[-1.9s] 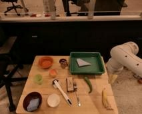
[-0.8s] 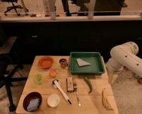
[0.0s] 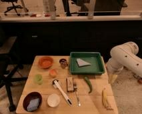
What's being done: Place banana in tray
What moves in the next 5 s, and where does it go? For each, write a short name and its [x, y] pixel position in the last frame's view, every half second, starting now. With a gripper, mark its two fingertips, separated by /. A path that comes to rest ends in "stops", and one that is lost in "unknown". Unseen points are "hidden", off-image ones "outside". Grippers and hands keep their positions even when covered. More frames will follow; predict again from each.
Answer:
robot's right gripper: [110, 83]/[105, 67] [110, 83]/[105, 67] [110, 83]/[105, 67] [110, 83]/[105, 67] [109, 83]/[106, 67] [104, 84]/[111, 71] [99, 87]/[110, 78] [99, 87]/[110, 78] [100, 87]/[115, 84] [99, 90]/[114, 88] [97, 92]/[112, 91]

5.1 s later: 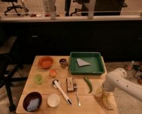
yellow banana: [105, 99] [106, 99] [108, 99] [110, 99] [111, 92] [110, 90] [110, 90] [107, 84] [102, 74] [98, 68] [96, 63]
robot's right gripper: [97, 93]/[111, 91] [100, 95]/[109, 94] [104, 94]/[105, 94] [108, 94]/[108, 94] [109, 88]/[110, 88] [108, 86]/[109, 85] [108, 86]/[109, 85] [106, 82]/[107, 82] [100, 71]/[101, 71] [97, 65]/[98, 65] [95, 60]/[96, 60]

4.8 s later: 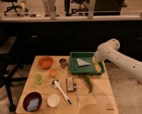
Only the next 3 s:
yellow banana: [97, 64] [95, 62] [94, 61] [94, 61] [94, 61] [94, 61] [92, 65]
robot's right gripper: [95, 62]/[96, 61] [94, 59]/[95, 58] [93, 58]/[93, 58] [93, 58]/[94, 58] [91, 59]/[96, 58] [88, 59]/[100, 58] [87, 59]/[100, 58]

